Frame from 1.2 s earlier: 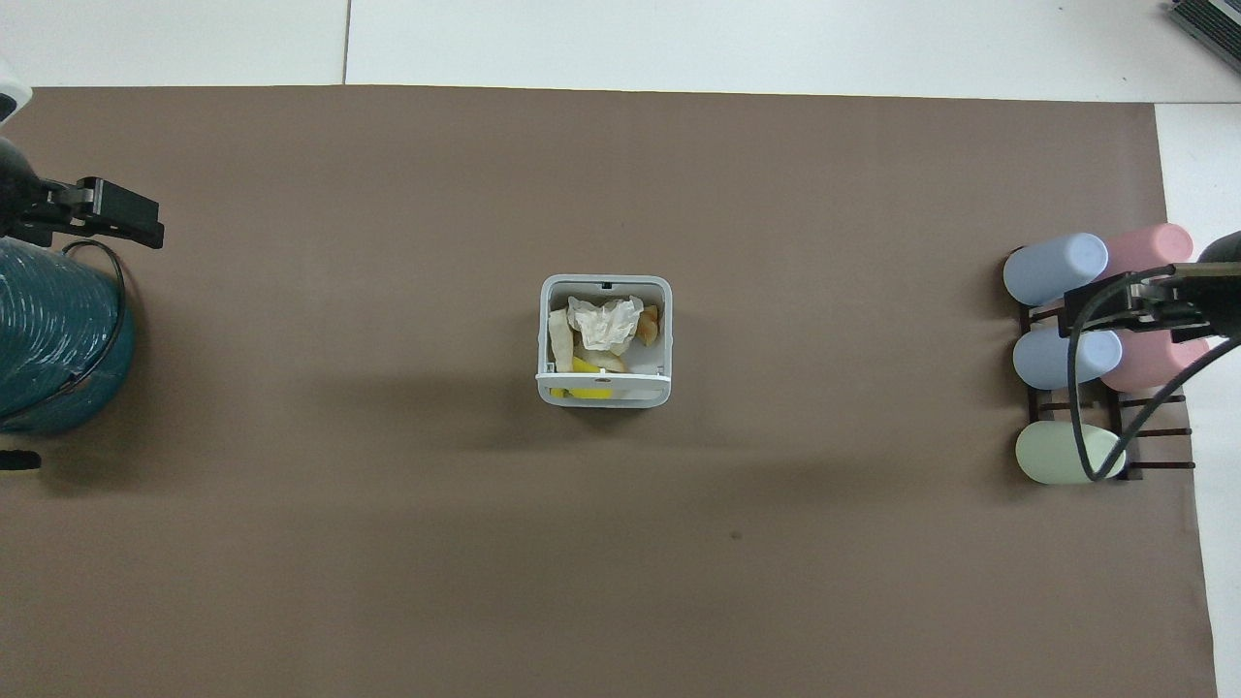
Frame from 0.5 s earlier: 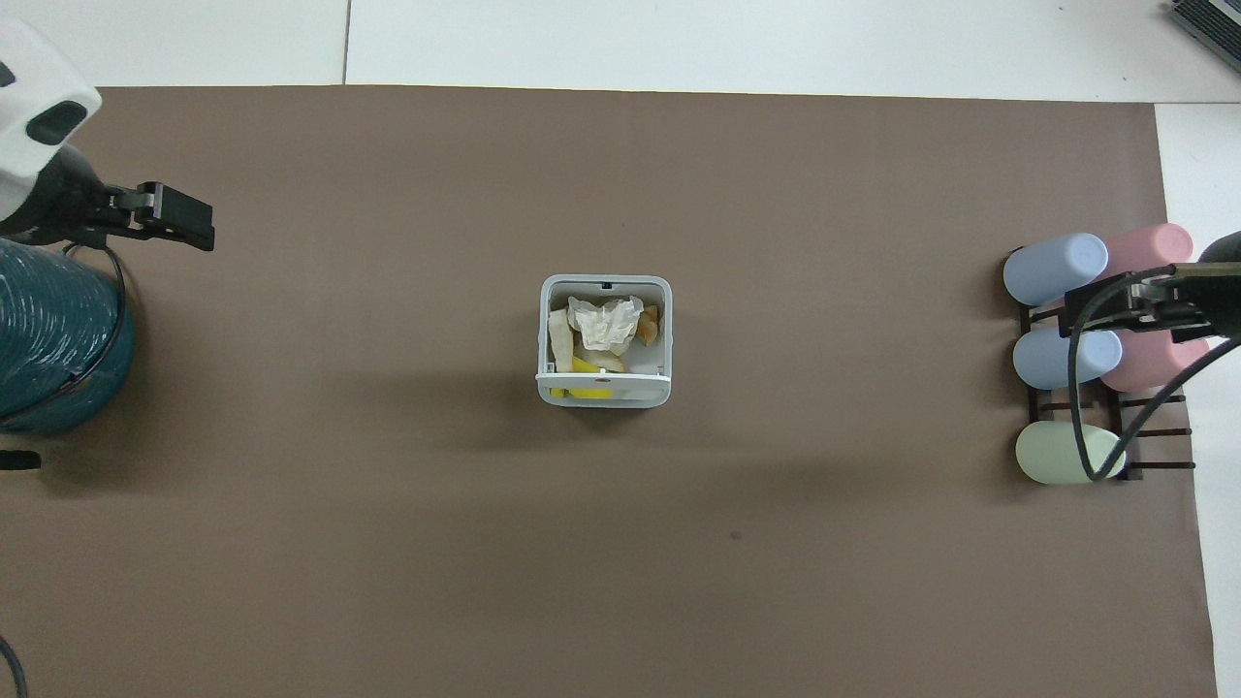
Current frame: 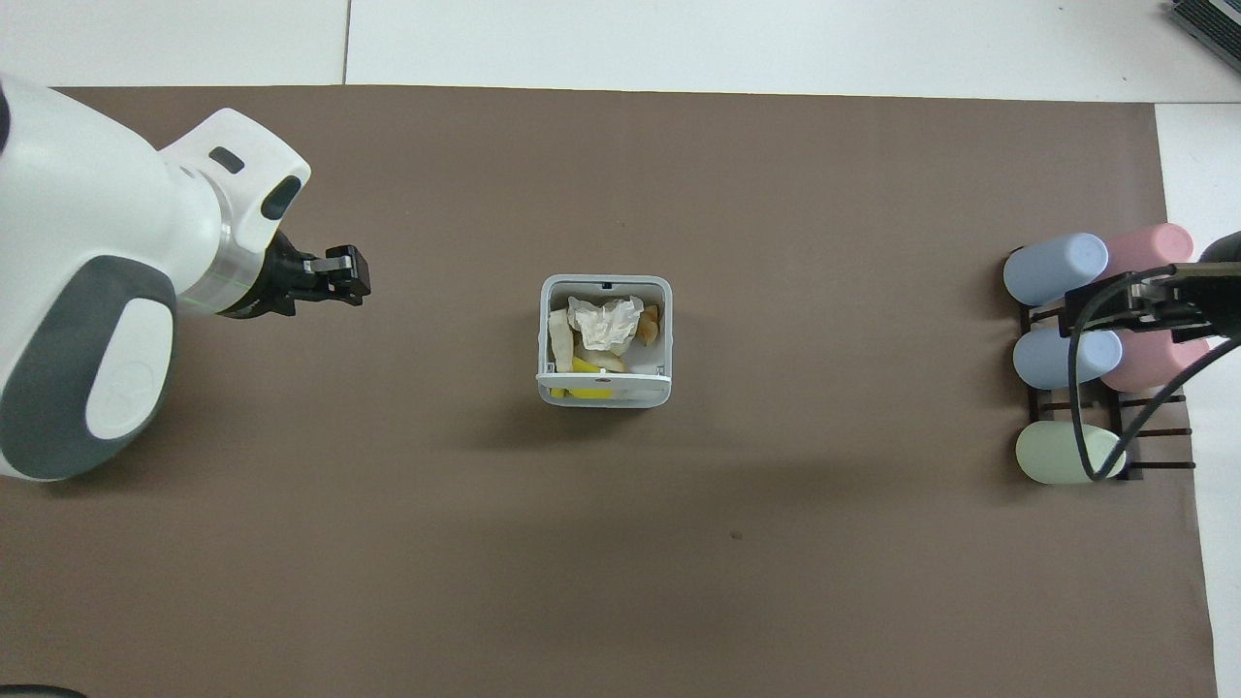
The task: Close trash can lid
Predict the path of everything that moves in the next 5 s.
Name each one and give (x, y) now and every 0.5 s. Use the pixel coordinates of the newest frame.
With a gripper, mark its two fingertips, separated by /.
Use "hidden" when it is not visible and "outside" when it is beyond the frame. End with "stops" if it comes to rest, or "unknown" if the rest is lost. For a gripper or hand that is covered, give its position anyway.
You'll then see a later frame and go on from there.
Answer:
white trash can lid: (605, 382) (605, 382) (605, 382) (605, 381) (605, 360) (605, 345) stops
robot's left gripper: (370, 312)/(305, 324) (459, 365)/(442, 368) (539, 401)/(537, 401) (613, 424)/(611, 424) (613, 355)/(611, 355) (598, 325)/(596, 326) (607, 319)/(605, 320) (608, 318)/(606, 319) (609, 318)/(606, 319) (597, 295)/(593, 297) (472, 250)/(465, 254)

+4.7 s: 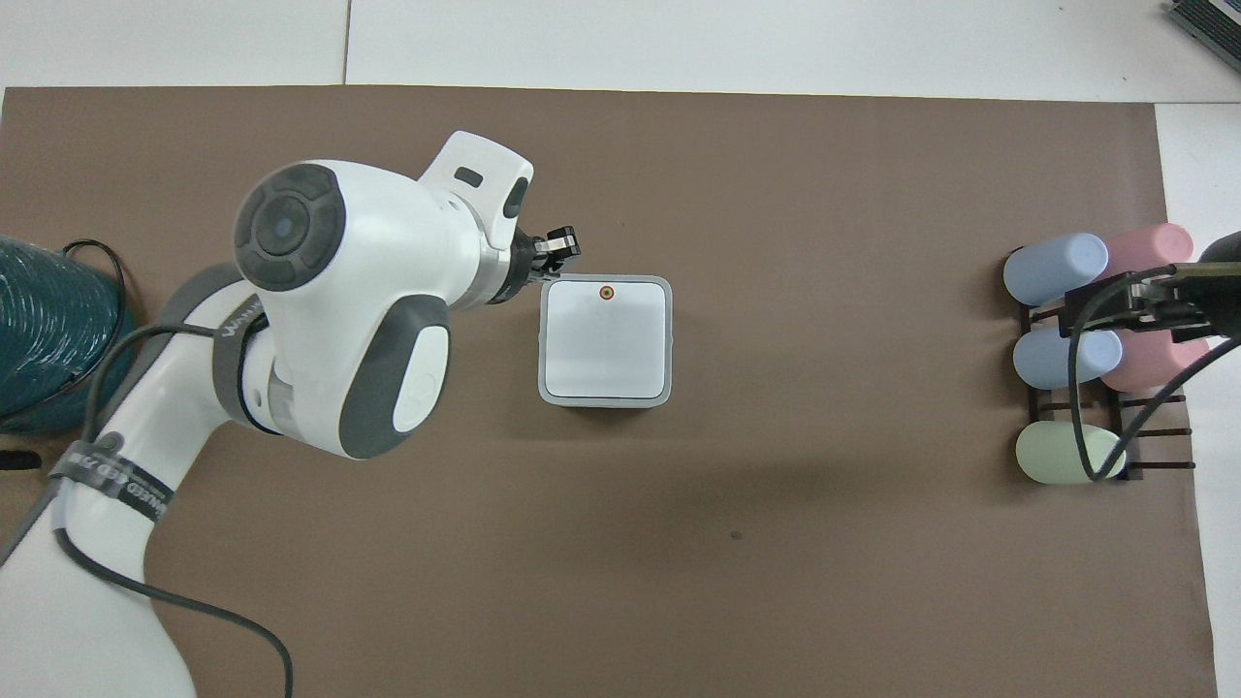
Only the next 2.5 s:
robot's left gripper: (560, 279)/(554, 281) (388, 246)/(379, 249) (198, 292)/(172, 298) (113, 325)/(79, 327) (126, 329)/(46, 331) (144, 328)/(32, 328)

